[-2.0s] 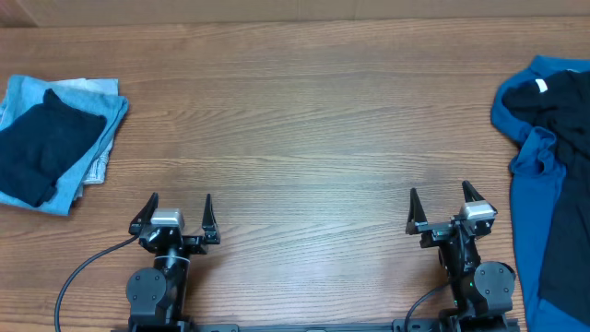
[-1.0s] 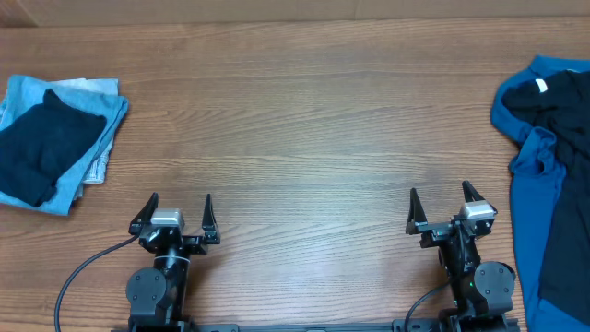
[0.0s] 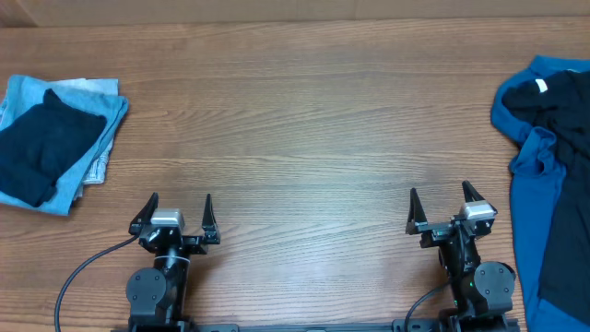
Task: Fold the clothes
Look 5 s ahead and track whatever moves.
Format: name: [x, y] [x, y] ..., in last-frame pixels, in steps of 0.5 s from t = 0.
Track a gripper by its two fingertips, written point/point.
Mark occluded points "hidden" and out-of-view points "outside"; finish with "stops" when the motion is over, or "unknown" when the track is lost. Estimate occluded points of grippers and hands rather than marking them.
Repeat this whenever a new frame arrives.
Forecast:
black t-shirt: [568, 180] [568, 180] [568, 180] [568, 180] [568, 180] [568, 180] [568, 180] [568, 180] [568, 180] [572, 161] [496, 144]
robot's right gripper: [414, 191]/[463, 183] [414, 191]/[463, 183] [414, 191]/[463, 183] [414, 191]/[463, 183] [494, 134]/[559, 144] outside [576, 85]/outside [569, 106]/[588, 134] [569, 122]/[569, 122] outside [371, 28]/[372, 28]

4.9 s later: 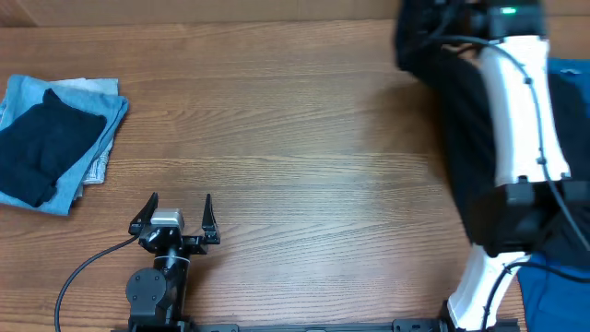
black t-shirt: [507, 143] [453, 146] [398, 149] [386, 150] stops
robot's right gripper: [420, 22]/[420, 22] [244, 111]/[244, 110] [210, 128]/[222, 117] [328, 54]/[330, 54] [399, 65]/[399, 65] [386, 80]/[386, 80] [385, 26]/[385, 26] [400, 94]/[400, 94] [393, 72]/[393, 72] [385, 47]/[410, 51] [419, 22]/[427, 24]

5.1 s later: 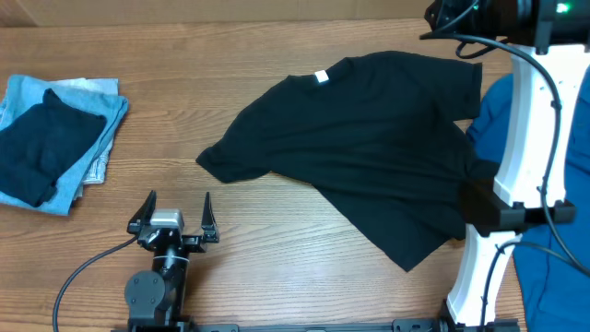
black t-shirt: [383, 148] [383, 148] [383, 148] [383, 148] [383, 148] [383, 148] [383, 148] [383, 136] [353, 96] [298, 63] [263, 83]
robot's left gripper: [156, 195]/[206, 195] [166, 172]/[217, 176] [256, 96]/[287, 107] [237, 99]/[270, 120] [223, 97]/[258, 117] [189, 144]/[231, 145] [208, 153]/[218, 155] [222, 109]/[222, 109] [192, 2]/[192, 2] outside outside
robot's right gripper: [426, 15]/[435, 18] [448, 97]/[449, 97] [438, 169]/[438, 169] [405, 247]/[417, 253] [398, 256]/[415, 269] [400, 257]/[404, 260] [399, 256]/[404, 260] [407, 228]/[407, 228] [439, 122]/[439, 122] [479, 0]/[479, 0] outside

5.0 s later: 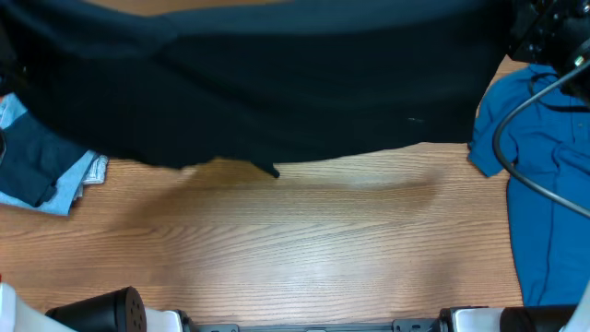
black t-shirt: [263, 83] [277, 105] [272, 4] [258, 66] [276, 88] [284, 105] [284, 113] [281, 118] stops
robot's left gripper: outside outside outside [135, 47]/[135, 47] [190, 93]/[191, 93] [210, 151]/[210, 151] [206, 184]/[206, 184] [188, 214]/[189, 214] [177, 221]/[196, 220] [212, 164]/[212, 164] [214, 198]/[214, 198]
robot's right gripper: outside outside outside [390, 43]/[390, 43] [402, 128]/[402, 128] [421, 177]/[421, 177] [411, 173]/[444, 181] [410, 171]/[444, 181] [410, 158]/[444, 168] [400, 140]/[400, 140] [409, 178]/[409, 178]

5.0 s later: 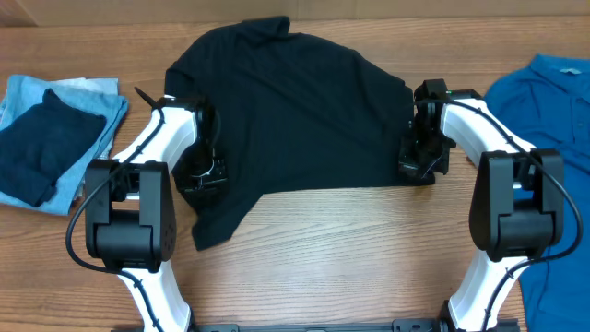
black t-shirt: [280, 120] [288, 125] [289, 125] [289, 126] [290, 128] [292, 131] stops
robot's left gripper: [214, 198]/[214, 198] [197, 232]/[197, 232] [202, 93]/[202, 93] [230, 136]/[230, 136] [219, 200]/[219, 200] [210, 103]/[212, 102] [221, 133]/[221, 133] [220, 136]/[222, 136] stops
robot's right gripper: [409, 178]/[409, 178] [433, 196]/[433, 196] [402, 94]/[402, 94] [375, 122]/[375, 122] [385, 180]/[385, 180] [386, 68]/[395, 67] [406, 90]/[419, 93] [364, 112]/[376, 112] [407, 91]/[421, 95] [396, 100]/[408, 106] [410, 90]/[422, 97]

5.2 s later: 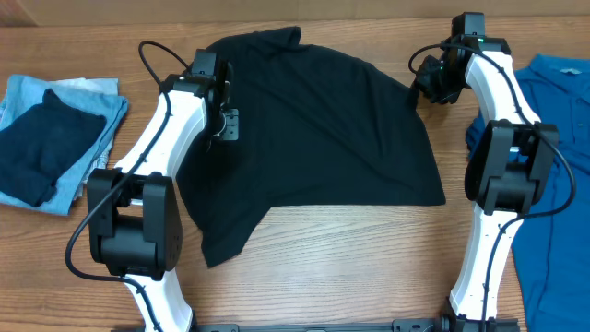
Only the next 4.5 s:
black t-shirt: [293, 135] [293, 135] [293, 135] [294, 134] [297, 132] [301, 129] [301, 127] [300, 126] [301, 130] [311, 139]
robot's left gripper: [220, 140]/[220, 140] [224, 150]/[225, 150] [224, 146]/[229, 146] [223, 146]/[230, 146] [224, 146]/[229, 146] [223, 146]/[231, 146] [202, 118]/[239, 115] [174, 105]/[214, 99] [181, 116]/[219, 110] [180, 108]/[219, 103]
robot's right gripper: [413, 88]/[425, 94] [412, 88]/[424, 95] [410, 91]/[421, 98] [411, 89]/[420, 96] [427, 63]/[427, 63] [443, 10]/[454, 15] [454, 28]/[489, 41] [394, 126]/[394, 126] [372, 170]/[372, 170] [406, 208]/[406, 208]

